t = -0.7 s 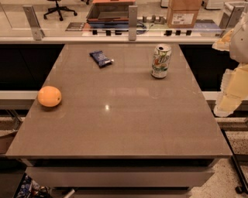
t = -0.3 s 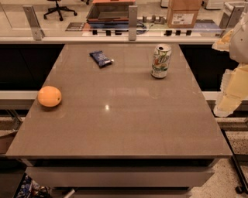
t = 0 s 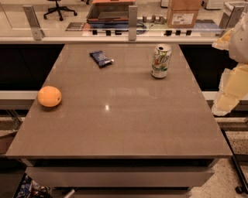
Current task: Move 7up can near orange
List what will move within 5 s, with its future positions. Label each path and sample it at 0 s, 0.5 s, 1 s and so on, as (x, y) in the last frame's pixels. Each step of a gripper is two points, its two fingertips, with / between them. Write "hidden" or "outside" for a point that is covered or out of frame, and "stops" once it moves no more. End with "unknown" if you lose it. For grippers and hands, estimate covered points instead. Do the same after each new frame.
robot gripper: (218, 113)/(214, 45) (207, 110)/(211, 45) (195, 106)/(206, 44) (187, 102)/(203, 42) (184, 98)/(202, 41) (172, 86)/(199, 37) (163, 74)/(195, 33) (158, 69)/(192, 37) (154, 67)/(188, 41) (150, 66)/(181, 43) (146, 64)/(172, 45)

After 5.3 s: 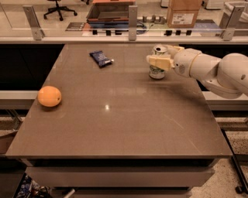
7up can: (158, 62) (157, 62) (156, 63) (153, 63) (145, 63) (129, 68) (113, 73) (96, 79) (83, 84) (77, 88) (74, 90)
robot gripper: (148, 59)/(161, 47) (148, 58)/(159, 47) (147, 58)/(159, 48) (144, 58)/(156, 47) (135, 59)/(148, 47) (118, 65)/(131, 51) (100, 70)/(114, 56) (82, 76)/(96, 61) (68, 82)/(82, 65) (61, 86)/(76, 69) (59, 88)/(73, 71)

